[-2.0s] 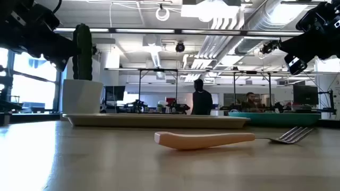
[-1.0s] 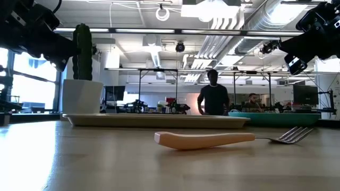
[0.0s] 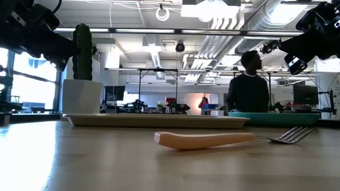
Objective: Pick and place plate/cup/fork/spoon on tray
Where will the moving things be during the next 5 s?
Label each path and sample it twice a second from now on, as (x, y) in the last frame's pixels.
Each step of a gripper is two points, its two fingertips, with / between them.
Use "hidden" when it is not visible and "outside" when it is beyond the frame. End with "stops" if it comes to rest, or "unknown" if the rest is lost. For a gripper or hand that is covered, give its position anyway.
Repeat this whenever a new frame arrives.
robot's left gripper: (80, 45)/(77, 40) (80, 45)/(77, 41) (82, 46)/(80, 42) (83, 47)/(81, 41) (84, 46)/(83, 40) (85, 46)/(84, 40) (87, 35)/(86, 28) (88, 36)/(87, 30) stops
robot's right gripper: (279, 47)/(279, 47) (279, 47)/(279, 47) (279, 47)/(279, 48) (279, 47)/(279, 47) (278, 40)/(278, 40) (272, 18)/(272, 19) outside (292, 16)/(292, 17) outside outside outside

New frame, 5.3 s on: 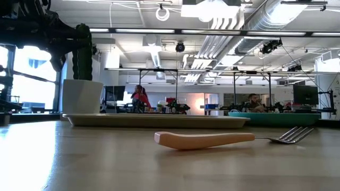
metal fork with light handle: hidden hidden hidden hidden hidden hidden hidden hidden hidden (333, 117) (317, 95)
robot's right gripper: outside outside outside outside outside outside outside outside outside outside (314, 91)/(318, 92)

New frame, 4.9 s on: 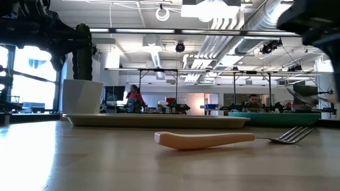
metal fork with light handle: (325, 98) (284, 83) (243, 68) (211, 62) (212, 91) (216, 111) (215, 116) stops
robot's left gripper: (89, 38)/(88, 32) (89, 38)/(88, 33) (89, 39)/(88, 33) (88, 43)/(88, 38) (88, 46)/(87, 41) stops
robot's right gripper: outside (244, 71)/(247, 72) (204, 56)/(206, 57) (209, 59)/(210, 59) (209, 94)/(211, 94) (213, 113)/(215, 113) (216, 119)/(218, 119) (219, 121)/(221, 121) stops

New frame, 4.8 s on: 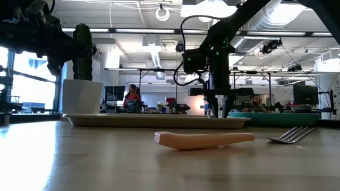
robot's left gripper: (87, 48)/(87, 43) (87, 48)/(87, 43) (84, 16)/(83, 11) (76, 4)/(74, 1) outside outside outside outside outside outside (30, 8)/(30, 8)
robot's right gripper: (217, 123)/(223, 123) (217, 118)/(223, 118) (201, 100)/(207, 100) (180, 68)/(185, 69) (178, 56)/(184, 57) (192, 59)/(197, 60) (193, 59)/(198, 60) (193, 59)/(198, 60) (193, 59)/(198, 60) (193, 59)/(198, 60) (190, 56)/(195, 56)

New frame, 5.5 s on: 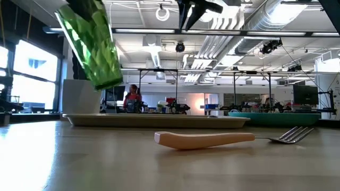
green translucent cup: (92, 44) (114, 61) (118, 76) (124, 78) (120, 89) (119, 94) stops
robot's left gripper: (97, 18)/(97, 18) (111, 35)/(111, 35) (113, 59)/(113, 59) (121, 57)/(121, 57) (118, 69)/(118, 69) (116, 76)/(116, 76) stops
robot's right gripper: (180, 30)/(185, 31) (184, 26)/(188, 28) (187, 30)/(191, 32) (188, 34)/(192, 35) stops

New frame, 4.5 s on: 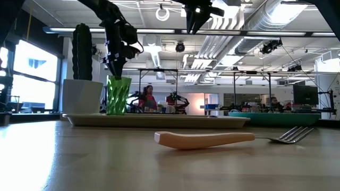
robot's left gripper: (115, 76)/(117, 76) (113, 76)/(115, 76) (114, 75)/(116, 76) (116, 72)/(118, 72) (123, 49)/(125, 47) (124, 20)/(125, 17) (116, 11)/(116, 7) (105, 14)/(105, 10) (114, 11)/(114, 7) (116, 16)/(116, 12) (116, 17)/(116, 13)
robot's right gripper: (188, 34)/(192, 35) (188, 34)/(192, 35) (188, 34)/(192, 35) (188, 34)/(192, 35) (191, 35)/(195, 36) (202, 45)/(207, 46) (229, 59)/(234, 60) (267, 73)/(270, 72) (276, 88)/(278, 88) (264, 101)/(266, 100) (256, 102)/(260, 101)

